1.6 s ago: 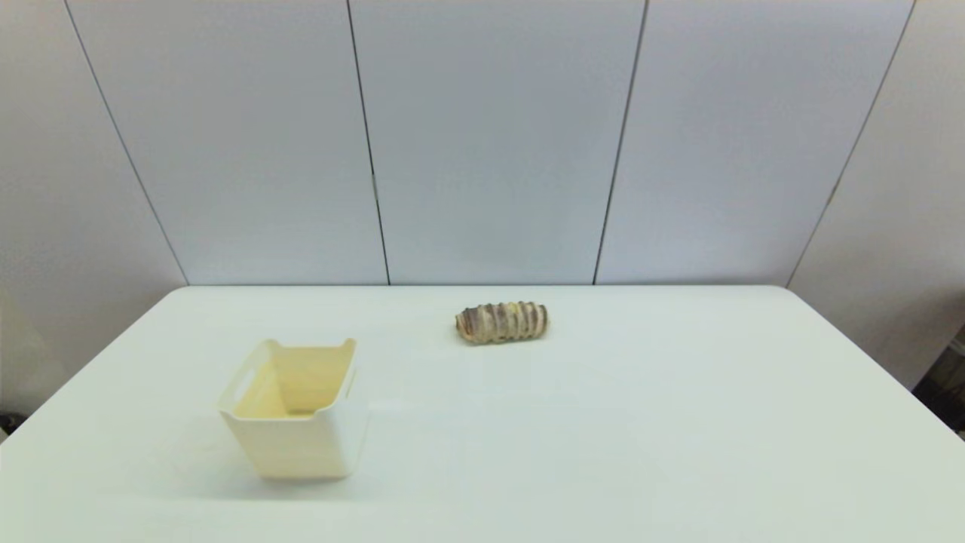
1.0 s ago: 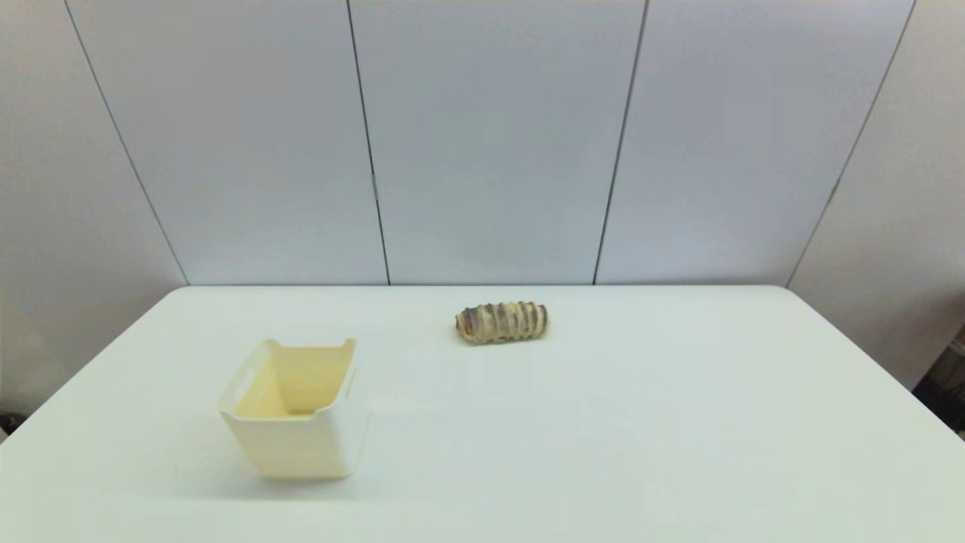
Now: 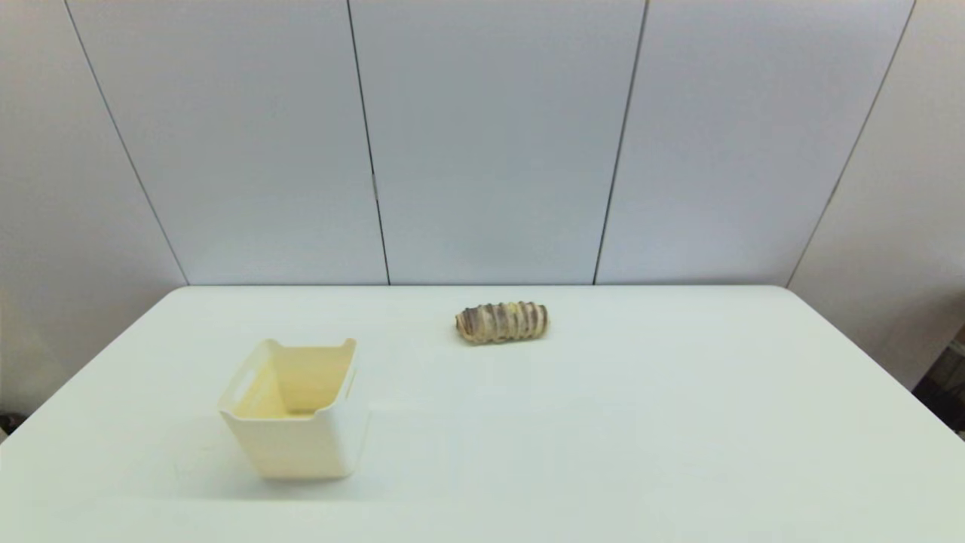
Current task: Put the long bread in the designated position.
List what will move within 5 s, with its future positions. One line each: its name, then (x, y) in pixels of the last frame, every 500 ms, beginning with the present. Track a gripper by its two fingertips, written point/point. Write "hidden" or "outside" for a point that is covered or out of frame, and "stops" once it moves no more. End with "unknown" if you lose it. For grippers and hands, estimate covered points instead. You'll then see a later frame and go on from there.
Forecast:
black robot gripper: outside outside outside (366, 215)/(368, 208) (465, 247)/(467, 242) (514, 281)/(514, 275) (537, 311)/(533, 303) (537, 330)/(518, 295) (533, 336)/(511, 294) (527, 339)/(506, 295) (525, 341)/(505, 299)

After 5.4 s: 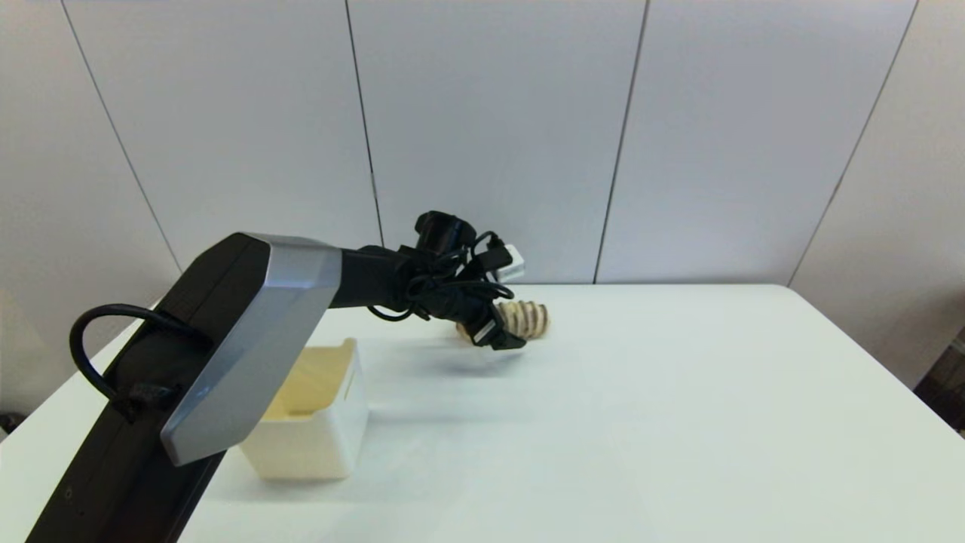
long striped bread: (502, 323) (502, 322) (499, 311) (442, 294) (389, 295) (371, 311) (352, 328) (341, 336) (341, 340) (346, 354) (350, 363)
black robot gripper: (525, 344)/(505, 302) (515, 328)/(506, 309) (505, 311)/(499, 300) (449, 290)/(444, 282) (395, 290)/(391, 282) (375, 305)/(372, 297) (356, 321)/(354, 312) (345, 329)/(343, 320) (344, 332)/(343, 320) (345, 342)/(346, 317) (346, 336)/(347, 298)

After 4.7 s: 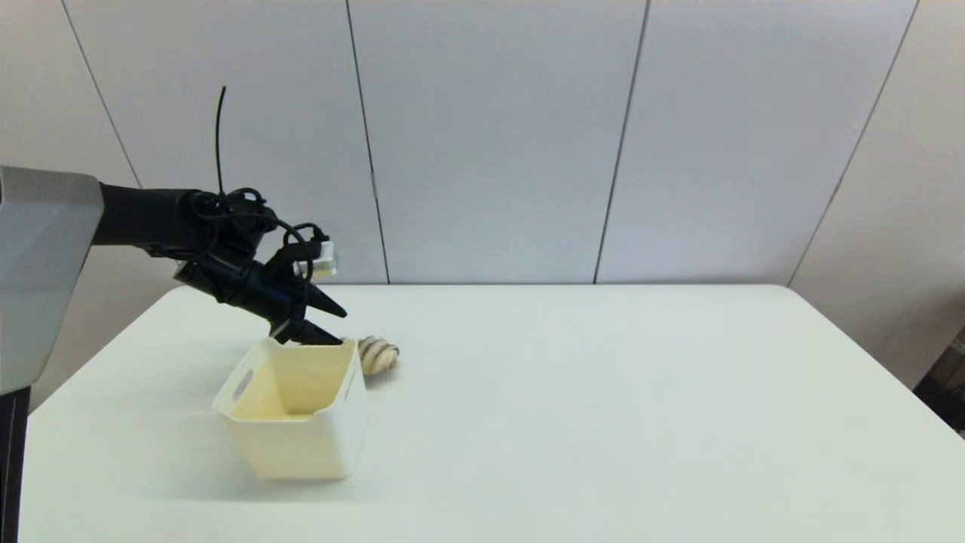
black robot gripper: (345, 345)/(347, 315) (346, 332)/(347, 289) (320, 291)/(313, 240) (275, 246)/(257, 187) (179, 322)/(118, 258) (102, 383)/(6, 315) outside outside outside outside outside

